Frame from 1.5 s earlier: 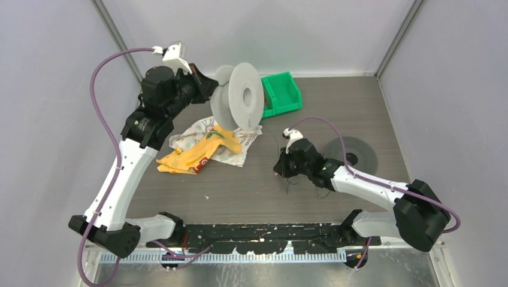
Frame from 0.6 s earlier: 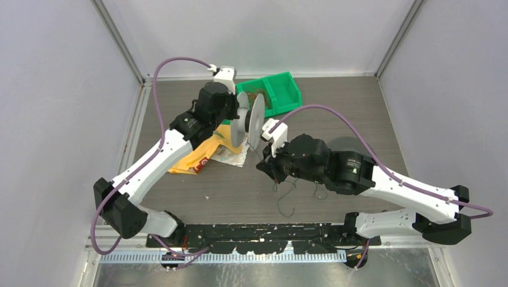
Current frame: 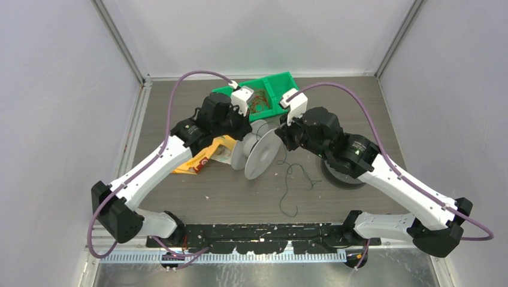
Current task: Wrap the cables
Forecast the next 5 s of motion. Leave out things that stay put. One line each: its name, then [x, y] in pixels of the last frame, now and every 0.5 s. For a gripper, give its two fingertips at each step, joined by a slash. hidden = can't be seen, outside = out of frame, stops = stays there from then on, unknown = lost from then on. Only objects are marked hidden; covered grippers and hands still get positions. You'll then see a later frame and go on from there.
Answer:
white plastic spool: [256, 149] [253, 143] [250, 137] [249, 130] [248, 122] [248, 120] [245, 115] [244, 118] [247, 131] [246, 130] [240, 107]
thin green cable: [290, 172] [287, 169] [285, 167] [283, 166] [281, 165] [281, 165] [274, 165] [270, 170] [271, 180] [270, 181] [262, 167]
robot's left gripper: [250, 128]/[251, 129] [250, 126]/[251, 127] [243, 114]/[244, 115] [238, 105]/[239, 106] [236, 98]/[237, 99] [235, 97]/[236, 98] [232, 94]/[233, 95] [232, 98]/[234, 98] [238, 106]/[239, 106] [236, 106]/[237, 106] [225, 81]/[227, 82]
robot's right gripper: [277, 130]/[277, 130] [288, 134]/[291, 133] [276, 145]/[287, 142] [271, 149]/[281, 147] [262, 149]/[271, 149] [257, 151]/[265, 150] [260, 155]/[260, 155] [249, 169]/[249, 169] [239, 172]/[239, 172] [239, 169]/[247, 162] [261, 175]/[273, 165]

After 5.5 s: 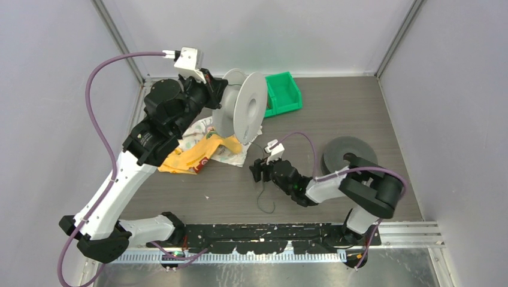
white plastic spool: [239, 105] [238, 106] [238, 113] [242, 126] [247, 142] [252, 151] [257, 137] [254, 120] [243, 106] [232, 98] [221, 90]
thin green cable: [261, 165] [262, 165] [257, 166] [263, 158] [276, 149] [284, 146] [279, 154] [280, 153] [281, 145] [281, 134] [282, 123]
robot's left gripper: [225, 79]/[226, 80] [224, 80]/[225, 81] [230, 88]/[231, 89] [236, 102]/[238, 102] [249, 129]/[250, 130] [250, 122]/[250, 123] [252, 107]/[252, 107] [240, 89]/[240, 90] [223, 71]/[224, 71] [206, 62]/[208, 62] [198, 60]/[199, 61]
robot's right gripper: [250, 166]/[263, 160] [257, 155]/[257, 155] [254, 168]/[254, 168] [269, 140]/[269, 140] [290, 115]/[290, 115] [285, 139]/[285, 139] [269, 141]/[274, 137] [267, 143]/[272, 139] [275, 153]/[283, 150] [298, 151]/[312, 151] [310, 157]/[310, 157]

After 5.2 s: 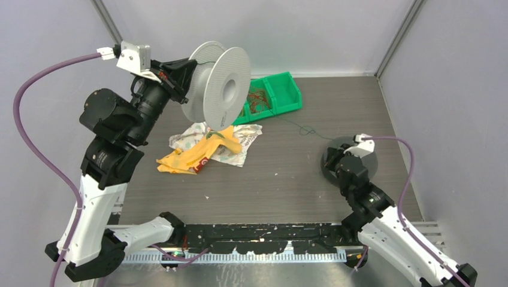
white plastic spool: [216, 86] [184, 80] [191, 80] [212, 83] [216, 85] [216, 83] [220, 85] [225, 94] [238, 117] [250, 140] [258, 154]
thin green cable: [282, 118] [271, 115] [260, 118] [249, 134] [243, 138] [243, 133] [247, 137] [243, 146] [257, 150] [271, 154] [281, 158]
robot's left gripper: [192, 58]/[193, 59] [152, 55]/[153, 55] [163, 53]/[164, 53] [190, 54]/[191, 55] [191, 55]/[192, 55] [191, 55]/[192, 55] [198, 61]/[199, 61] [209, 69]/[210, 69] [243, 91]/[244, 91] [259, 117]/[260, 118] [271, 127]/[272, 128]
robot's right gripper: [330, 149]/[330, 149] [350, 151]/[350, 151] [333, 149]/[349, 154] [288, 145]/[304, 139] [243, 155]/[254, 142] [239, 144]/[241, 143] [245, 162]/[245, 162] [242, 179]/[242, 179] [252, 166]/[252, 166] [276, 146]/[276, 146] [303, 136]/[303, 136]

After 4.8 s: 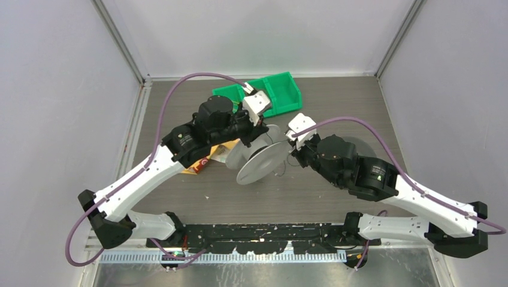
white plastic spool: [258, 155] [259, 152] [258, 134] [258, 111] [251, 94] [247, 88] stops
thin green cable: [279, 156] [284, 160] [282, 163] [279, 163] [276, 150] [274, 141] [272, 136] [271, 135] [270, 135] [264, 141] [258, 152]
robot's left gripper: [266, 126]/[267, 127] [266, 124]/[267, 125] [258, 107]/[258, 108] [241, 74]/[242, 75] [228, 58]/[229, 58] [224, 55]/[225, 55] [225, 56]/[226, 56] [225, 56]/[227, 56] [226, 56]/[227, 57] [221, 62]/[222, 62] [237, 65]/[238, 65]
robot's right gripper: [290, 138]/[290, 138] [308, 140]/[310, 139] [287, 147]/[291, 145] [273, 149]/[277, 147] [271, 156]/[276, 155] [273, 159]/[281, 157] [273, 161]/[284, 158] [270, 161]/[283, 159] [267, 154]/[274, 153] [260, 162]/[260, 162] [253, 196]/[253, 196]

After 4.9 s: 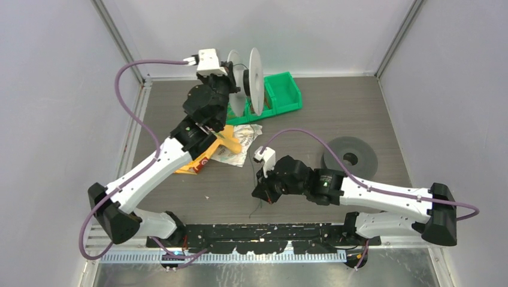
white plastic spool: [245, 82] [254, 98] [258, 122] [261, 146] [264, 145] [265, 133] [266, 123] [263, 123] [258, 128] [256, 143] [256, 150]
thin green cable: [254, 152] [268, 153] [278, 146] [288, 139] [290, 137] [286, 134] [281, 128] [273, 127] [263, 129] [260, 139] [261, 144]
robot's left gripper: [229, 62]/[231, 62] [245, 75]/[246, 75] [264, 109]/[265, 109] [268, 129]/[269, 130] [257, 112]/[258, 113] [261, 94]/[262, 95] [258, 88]/[258, 89] [244, 77]/[245, 77] [250, 92]/[251, 92] [259, 114]/[260, 115] [263, 127]/[264, 128]
robot's right gripper: [254, 193]/[254, 193] [272, 177]/[272, 177] [289, 149]/[289, 149] [313, 131]/[313, 131] [302, 149]/[304, 147] [274, 146]/[279, 143] [273, 144]/[278, 142] [275, 152]/[275, 152] [252, 164]/[252, 164] [263, 133]/[263, 133] [281, 133]/[282, 132]

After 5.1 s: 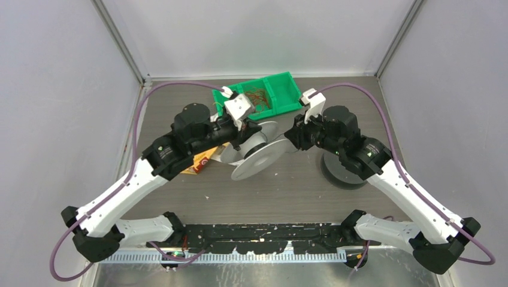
white plastic spool: [256, 150] [254, 144] [253, 134] [252, 125] [253, 120] [255, 120] [255, 134] [255, 151] [251, 162] [248, 166] [248, 166]
thin green cable: [261, 144] [262, 137] [257, 130] [252, 123] [253, 120] [256, 121] [257, 134] [257, 149] [252, 159] [249, 163] [249, 163]
robot's left gripper: [261, 125]/[261, 127] [255, 117]/[256, 118] [249, 107]/[250, 108] [237, 97]/[238, 97] [223, 103]/[224, 102] [235, 102]/[237, 102] [245, 107]/[246, 107] [259, 127]/[259, 128] [259, 140]/[260, 141] stops
robot's right gripper: [286, 133]/[289, 131] [292, 131]/[292, 131] [288, 134]/[288, 134] [276, 141]/[276, 141] [269, 145]/[269, 145] [265, 148]/[265, 148] [274, 150]/[279, 149] [304, 123]/[313, 121] [273, 127]/[278, 125] [260, 137]/[265, 134] [264, 141]/[268, 137]

